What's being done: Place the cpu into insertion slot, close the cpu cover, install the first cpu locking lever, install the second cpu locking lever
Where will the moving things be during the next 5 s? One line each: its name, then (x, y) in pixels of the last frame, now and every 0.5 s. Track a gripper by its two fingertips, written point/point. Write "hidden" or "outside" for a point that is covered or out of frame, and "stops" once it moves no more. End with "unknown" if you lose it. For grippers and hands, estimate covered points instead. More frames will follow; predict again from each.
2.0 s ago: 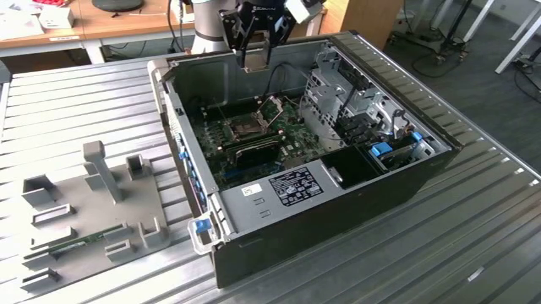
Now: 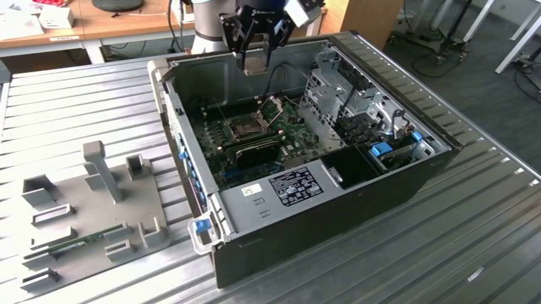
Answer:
square silver CPU: (254, 65) (254, 66) (254, 67) (254, 68) (254, 68) (254, 69) (254, 71) (254, 73) (254, 76) stops
gripper: (263, 65)/(242, 69) (263, 66)/(242, 70) (263, 67)/(242, 71) (262, 68)/(242, 71) (262, 68)/(242, 72) (262, 68)/(242, 72) (262, 71)/(242, 75) (262, 74)/(242, 78) stops

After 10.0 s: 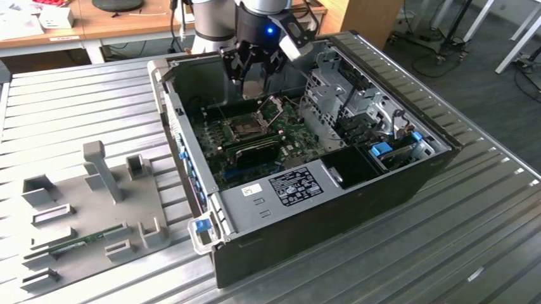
square silver CPU: (253, 90) (252, 93) (252, 97) (252, 100) (252, 102) (251, 105) (251, 108) stops
gripper: (260, 88)/(242, 92) (260, 91)/(241, 95) (260, 95)/(241, 99) (260, 98)/(241, 102) (259, 101)/(241, 105) (259, 104)/(241, 108) stops

